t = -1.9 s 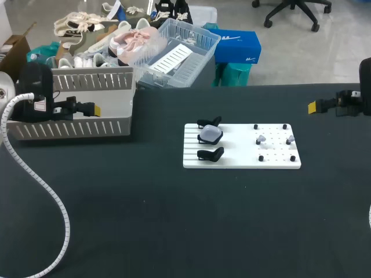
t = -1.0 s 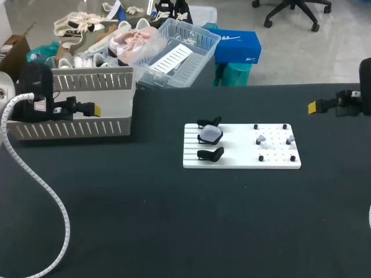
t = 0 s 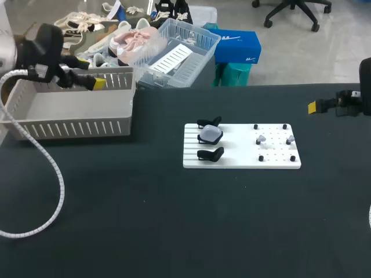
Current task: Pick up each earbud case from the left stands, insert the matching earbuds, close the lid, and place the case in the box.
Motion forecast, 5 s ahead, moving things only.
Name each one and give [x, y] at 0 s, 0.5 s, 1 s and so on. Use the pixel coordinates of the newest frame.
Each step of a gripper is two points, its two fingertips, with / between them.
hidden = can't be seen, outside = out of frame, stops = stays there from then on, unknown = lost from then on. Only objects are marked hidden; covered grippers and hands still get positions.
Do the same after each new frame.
robot's left gripper: [88, 67]/[104, 84] [110, 81]/[110, 107] [142, 91]/[137, 118] [159, 99]/[160, 124] [169, 111]/[173, 137] [181, 117]/[183, 141] [192, 119]/[193, 143] [201, 124]/[203, 147] [203, 125]/[206, 146] [204, 128]/[206, 144] [205, 130]/[208, 144]

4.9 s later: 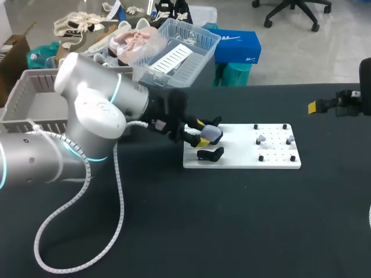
lavender earbud case: [210, 134] [211, 133] [211, 132] [211, 131] [210, 132] [210, 132] [210, 130] [210, 128] [208, 119] [209, 111] [212, 106]
robot's left gripper: [204, 130]/[207, 144] [206, 130]/[208, 142] [207, 131]/[209, 139] [206, 132]/[208, 138] [206, 133]/[207, 139] [206, 133]/[207, 139] [206, 133]/[208, 138] [206, 128]/[207, 134] [205, 122]/[206, 128] [205, 111]/[207, 117] [207, 106]/[210, 112]
robot's right gripper: [311, 110]/[336, 113] [311, 110]/[336, 113] [311, 110]/[336, 113] [311, 110]/[336, 113] [311, 110]/[336, 113] [311, 110]/[336, 113] [311, 110]/[336, 113] [311, 110]/[336, 113] [311, 110]/[336, 113] [303, 108]/[328, 107] [272, 111]/[295, 107]

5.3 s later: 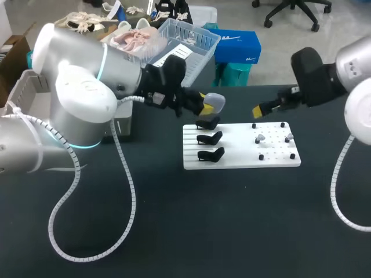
lavender earbud case: [213, 104] [217, 108] [218, 108] [219, 108] [219, 107] [219, 108] [218, 104] [220, 95] [224, 89] [225, 93] [226, 95]
robot's left gripper: [209, 104]/[211, 110] [212, 107]/[214, 114] [214, 108]/[215, 116] [215, 107]/[216, 114] [216, 106]/[218, 113] [215, 109]/[216, 116] [214, 108]/[215, 116] [214, 95]/[215, 103] [222, 91]/[223, 99] [224, 95]/[225, 103] [225, 95]/[226, 103]
robot's right gripper: [256, 114]/[278, 108] [243, 112]/[263, 107] [232, 110]/[249, 106] [229, 109]/[245, 105] [228, 110]/[244, 107] [231, 107]/[247, 104] [241, 98]/[258, 94] [256, 108]/[275, 104] [267, 122]/[289, 117] [273, 126]/[295, 121] [274, 127]/[297, 122]

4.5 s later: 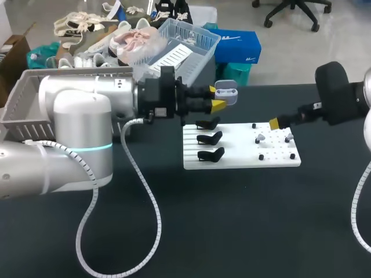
robot's right gripper: [273, 126]/[295, 121] [274, 127]/[297, 122] [276, 128]/[299, 124] [276, 131]/[299, 127] [295, 149]/[316, 136] [310, 160]/[333, 145] [300, 154]/[322, 142] [294, 145]/[306, 137] [287, 144]/[304, 133] [287, 142]/[301, 134] [286, 143]/[299, 135]

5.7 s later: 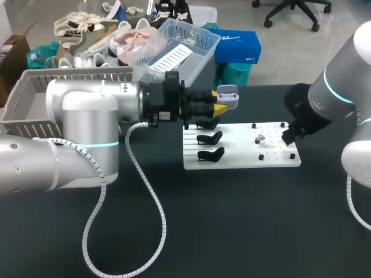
robot's right gripper: [287, 142]/[297, 137] [286, 141]/[296, 137] [286, 142]/[298, 138] [287, 142]/[297, 138] [287, 142]/[297, 138] [287, 142]/[295, 138] [288, 140]/[293, 138] [288, 139]/[292, 137] [287, 132]/[292, 130] [291, 133]/[296, 131] [295, 135]/[300, 135]

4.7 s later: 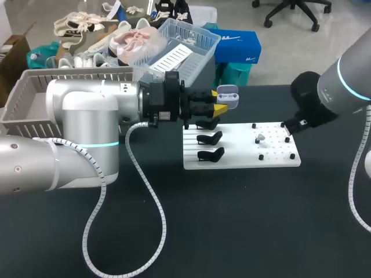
lavender earbud: [288, 131] hidden hidden [271, 115] [257, 102] [248, 95] [242, 93] [237, 92] [234, 92] stops
robot's right gripper: [291, 132]/[295, 130] [296, 137]/[301, 137] [285, 132]/[291, 134] [268, 117]/[274, 119] [255, 101]/[261, 103] [244, 97]/[250, 98] [240, 95]/[246, 97] [235, 91]/[241, 93] stops

